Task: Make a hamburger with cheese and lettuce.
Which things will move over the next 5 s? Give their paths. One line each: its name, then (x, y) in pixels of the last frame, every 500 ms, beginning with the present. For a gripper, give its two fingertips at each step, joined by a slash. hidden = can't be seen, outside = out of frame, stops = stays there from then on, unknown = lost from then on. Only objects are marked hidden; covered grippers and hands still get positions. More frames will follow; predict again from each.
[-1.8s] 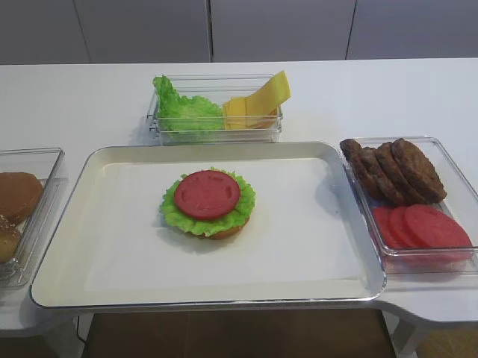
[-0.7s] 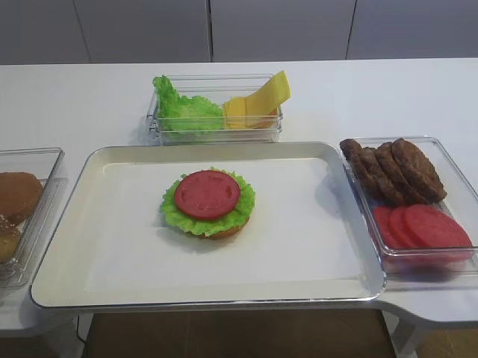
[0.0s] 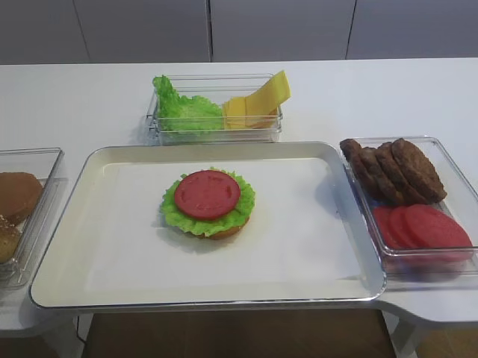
robot's right gripper: outside (447, 121)/outside (363, 109)/(405, 111) (344, 139)/(384, 141) (323, 138)/(360, 140) (324, 146)/(360, 147) (325, 153)/(360, 153) (327, 152)/(363, 152) (332, 152)/(360, 151) (340, 152)/(355, 151) (336, 152)/(350, 152)

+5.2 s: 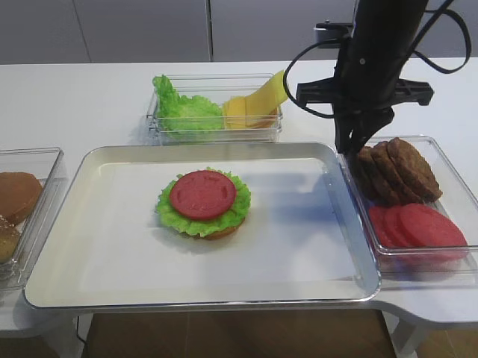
brown meat patty: (361, 168) (356, 158) (349, 138) (336, 132) (305, 135) (252, 145) (233, 149) (224, 157) (229, 157) stops
robot's right gripper: (338, 148)/(350, 148) (339, 133)/(351, 134) (347, 101)/(359, 102) (324, 103)/(336, 103) (296, 106)/(308, 105) (237, 116)/(248, 115) (217, 121)/(228, 120) (208, 128)/(220, 127) (211, 130)/(223, 128) stops

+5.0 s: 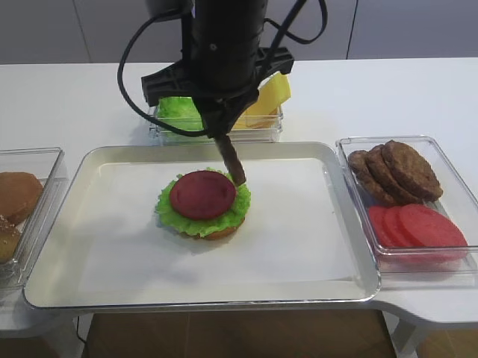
brown meat patty: (229, 155) (230, 159) (226, 159) (227, 159) (226, 160) (225, 161) (225, 161) (225, 161) (225, 162) stops
robot's right gripper: (212, 129)/(223, 126) (210, 136)/(221, 132) (205, 137)/(216, 133) (205, 137)/(216, 133) (204, 138)/(215, 134) (203, 139)/(214, 135) (203, 139)/(214, 135) (203, 139)/(214, 135) (202, 140)/(214, 135) (201, 144)/(213, 139) (201, 144)/(213, 139)

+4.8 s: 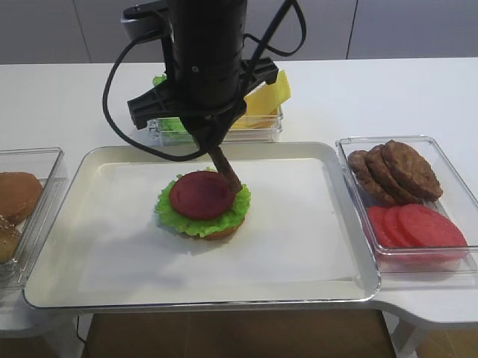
brown meat patty: (223, 165) (223, 165) (222, 165) (219, 166) (216, 167) (192, 201) stops
robot's right gripper: (201, 144)/(213, 139) (200, 144)/(213, 140) (199, 145)/(212, 141) (194, 147)/(214, 140) (190, 150)/(214, 141) (185, 152)/(212, 143) (173, 150)/(202, 143) (210, 75)/(240, 71) (374, 28)/(409, 25) outside outside

